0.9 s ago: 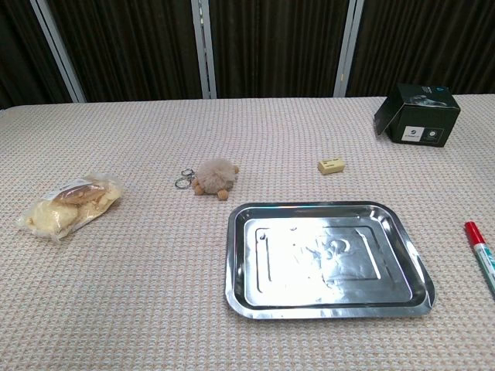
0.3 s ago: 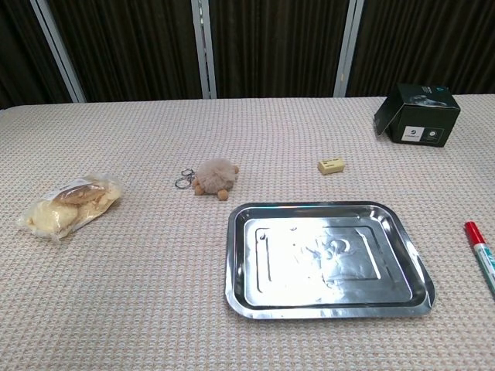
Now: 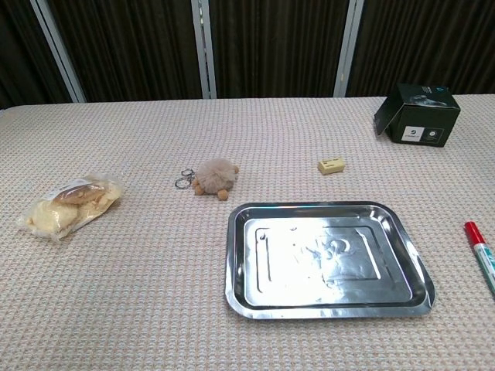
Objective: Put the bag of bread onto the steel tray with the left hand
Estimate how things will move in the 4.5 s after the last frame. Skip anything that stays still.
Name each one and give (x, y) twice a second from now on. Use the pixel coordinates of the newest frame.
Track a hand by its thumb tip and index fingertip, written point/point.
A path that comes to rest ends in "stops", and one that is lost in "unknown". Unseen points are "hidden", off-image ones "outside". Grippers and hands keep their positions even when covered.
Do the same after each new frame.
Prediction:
bag of bread: (71, 206) (71, 206) (71, 206) (74, 206) (87, 196) (140, 174) (240, 184) (295, 247) (298, 267) (298, 267)
robot hand with orange fingertips: outside outside (0, 218)/(36, 142) (46, 228)/(83, 161) (82, 207)/(111, 166) (142, 175)/(169, 146) (238, 179)/(286, 118) (228, 195)/(287, 100) (137, 157)/(182, 68) outside

